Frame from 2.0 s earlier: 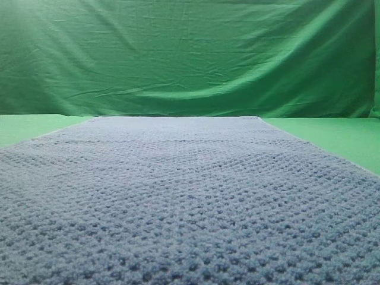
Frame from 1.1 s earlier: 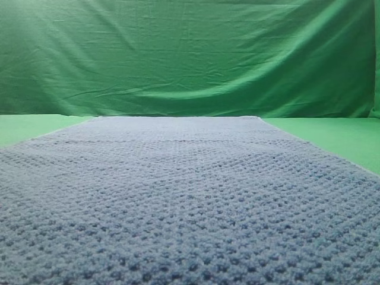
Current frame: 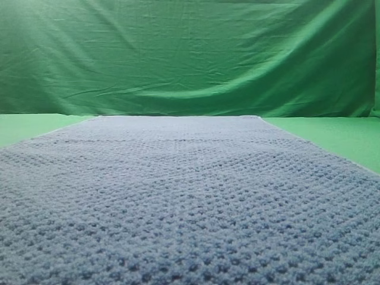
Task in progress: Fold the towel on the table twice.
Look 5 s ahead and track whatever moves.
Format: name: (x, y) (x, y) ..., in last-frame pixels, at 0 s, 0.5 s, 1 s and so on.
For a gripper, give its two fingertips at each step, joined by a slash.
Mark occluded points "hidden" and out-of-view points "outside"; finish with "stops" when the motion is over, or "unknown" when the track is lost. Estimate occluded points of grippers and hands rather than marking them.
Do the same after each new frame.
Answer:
blue knitted towel: (188, 199) (188, 199) (188, 199) (188, 199) (188, 199) (188, 199) (188, 199) (188, 199) (188, 199) (186, 183) (180, 137)
left gripper: outside outside outside outside outside (1, 75)/(19, 72) (2, 113)/(45, 110) (3, 141)/(62, 139) (14, 142)/(57, 143) (34, 141)/(46, 143) outside
right gripper: outside outside outside outside (346, 31)/(379, 31) (310, 88)/(365, 86) (281, 121)/(339, 119) (262, 143)/(322, 142) (265, 143)/(309, 142) (271, 142)/(292, 140) outside

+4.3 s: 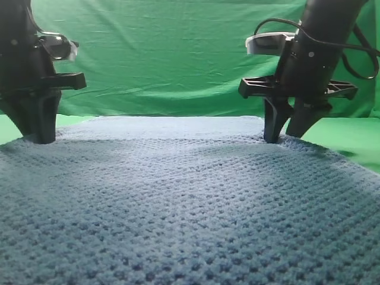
blue knitted towel: (188, 199) (182, 153) (176, 108) (171, 62) (170, 64) (175, 65) (182, 66) (186, 71) (189, 80) (190, 101) (191, 126)
left gripper: (34, 141)/(46, 143) outside outside outside outside outside outside outside outside outside (34, 91)/(45, 93)
right gripper: (271, 142)/(292, 140) outside outside outside outside outside outside outside outside outside (311, 77)/(323, 75)

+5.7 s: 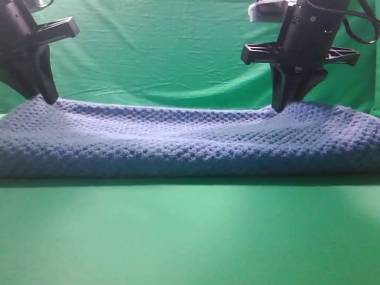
left gripper: (39, 102)/(52, 104) (36, 68)/(83, 50) outside outside outside outside outside outside outside outside outside
right gripper: (278, 112)/(289, 110) (263, 58)/(313, 57) outside outside outside outside outside outside outside outside outside

